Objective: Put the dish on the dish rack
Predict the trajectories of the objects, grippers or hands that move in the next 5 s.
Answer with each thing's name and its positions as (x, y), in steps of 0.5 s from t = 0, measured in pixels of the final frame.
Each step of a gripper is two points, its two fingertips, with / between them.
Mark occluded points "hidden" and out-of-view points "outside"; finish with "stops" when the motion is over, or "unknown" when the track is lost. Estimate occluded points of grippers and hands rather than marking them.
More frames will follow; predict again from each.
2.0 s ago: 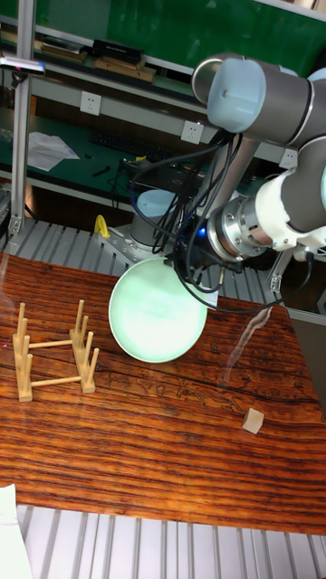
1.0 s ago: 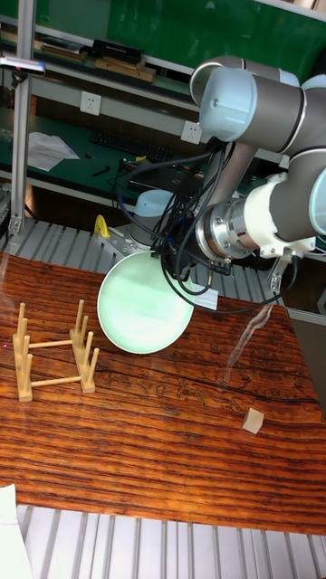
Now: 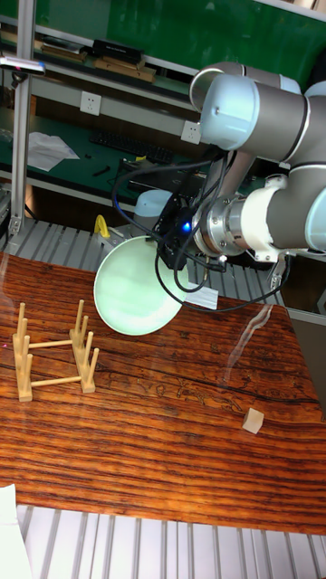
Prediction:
pale green dish: (141, 285) (132, 279) (122, 273) (117, 270) (113, 269) (109, 268) (110, 268) (113, 267) (116, 269) (121, 272) (124, 276)
black robot gripper: (161, 248)/(157, 249) (153, 243)/(149, 244) (144, 238)/(140, 239) (139, 235)/(135, 237) (135, 234)/(131, 235) (131, 232)/(127, 234) (131, 231)/(127, 233) (133, 231)/(129, 232) (137, 232)/(133, 234) (143, 235)/(139, 237) (146, 239)/(142, 241)

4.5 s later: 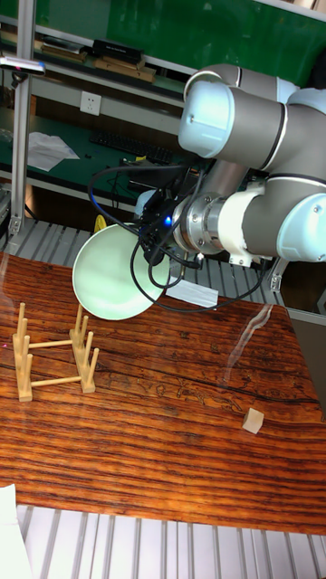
pale green dish: (121, 272) (124, 276) (127, 281) (127, 281) (128, 282) (132, 289) (136, 296) (140, 302) (143, 308) (146, 317) (150, 326)
black robot gripper: (143, 235)/(139, 237) (146, 239)/(142, 241) (150, 244)/(146, 245) (150, 244)/(146, 245) (150, 245)/(146, 247) (154, 251)/(150, 253) (158, 258)/(153, 259) (161, 264)/(157, 265) (164, 269)/(159, 271) (166, 277)/(162, 279) (169, 285)/(165, 287)

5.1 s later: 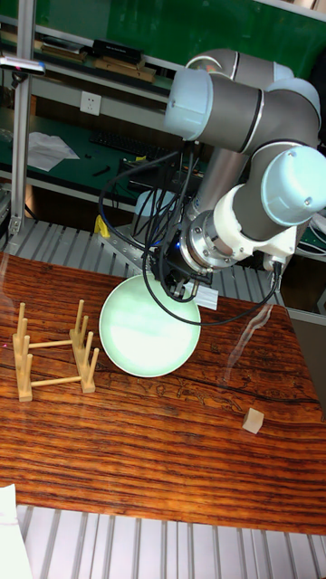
pale green dish: (150, 326) (150, 308) (151, 290) (136, 282) (111, 276) (86, 270) (80, 266) (73, 261) (74, 259) (71, 259) (66, 258)
black robot gripper: (169, 285)/(165, 287) (169, 266)/(165, 268) (169, 247)/(165, 248) (154, 239)/(150, 241) (129, 233)/(125, 235) (103, 227)/(99, 229) (96, 224)/(93, 225) (88, 219)/(85, 220) (88, 217)/(85, 218) (85, 217)/(82, 218) (80, 217)/(77, 218)

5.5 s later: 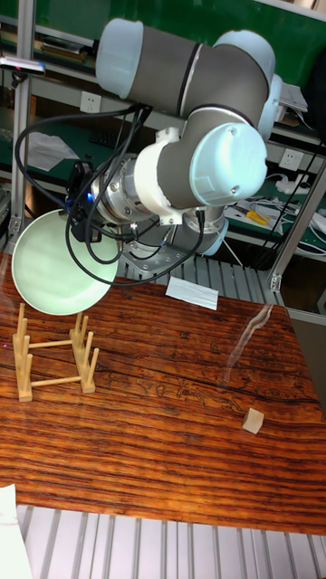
pale green dish: (65, 262) (62, 266) (60, 270) (60, 270) (59, 271) (60, 270) (62, 269) (64, 267) (66, 266) (66, 264) (64, 262)
wooden dish rack: (55, 352) (55, 352) (55, 352) (55, 352) (55, 352) (55, 351) (56, 351) (57, 350) (59, 349) stops
black robot gripper: (79, 220)/(76, 221) (77, 224)/(74, 225) (75, 228)/(72, 229) (74, 229)/(71, 230) (74, 230)/(70, 231) (74, 229)/(71, 230) (75, 228)/(72, 230) (76, 228)/(73, 229) (78, 227)/(75, 228) (78, 226)/(75, 227) (76, 224)/(73, 225)

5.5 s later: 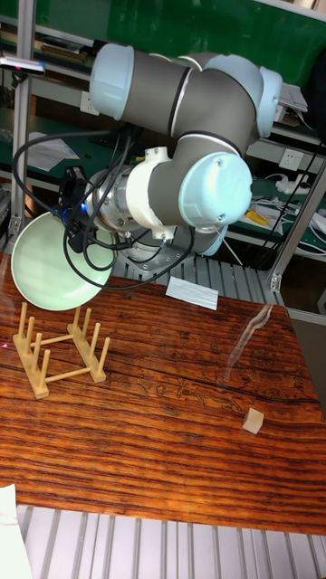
pale green dish: (62, 260) (61, 263) (60, 266) (59, 269) (60, 272) (61, 274) (62, 274) (64, 274) (65, 275) stops
wooden dish rack: (61, 347) (61, 347) (61, 347) (61, 347) (62, 346) (62, 345) (63, 344) (64, 344) (65, 343) (67, 343) (69, 344)
black robot gripper: (75, 223)/(72, 224) (73, 226)/(70, 227) (72, 228)/(69, 229) (71, 231)/(68, 232) (71, 233)/(68, 234) (71, 235)/(68, 236) (72, 236)/(69, 237) (73, 236)/(70, 237) (74, 237)/(71, 238) (73, 238)/(70, 239) (73, 240)/(70, 241)

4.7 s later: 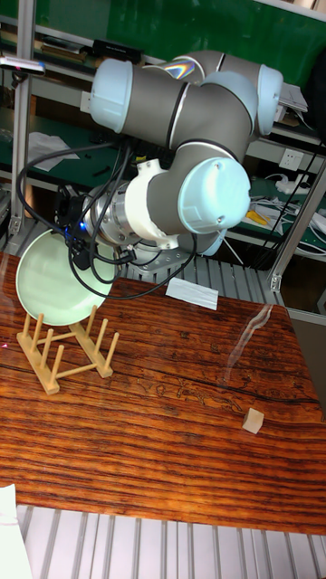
pale green dish: (65, 276) (66, 278) (67, 279) (68, 280) (67, 281) (68, 281) (69, 282) (68, 283) (68, 283) (67, 286) (67, 288)
wooden dish rack: (67, 343) (70, 344) (72, 345) (73, 346) (73, 347) (73, 347) (73, 348) (73, 350) stops
black robot gripper: (73, 239)/(70, 240) (73, 241)/(70, 242) (74, 242)/(71, 243) (74, 243)/(71, 244) (74, 243)/(71, 244) (76, 243)/(73, 244) (77, 243)/(74, 244) (77, 244)/(74, 245) (76, 244)/(73, 245) (78, 247)/(75, 246) (80, 249)/(76, 247)

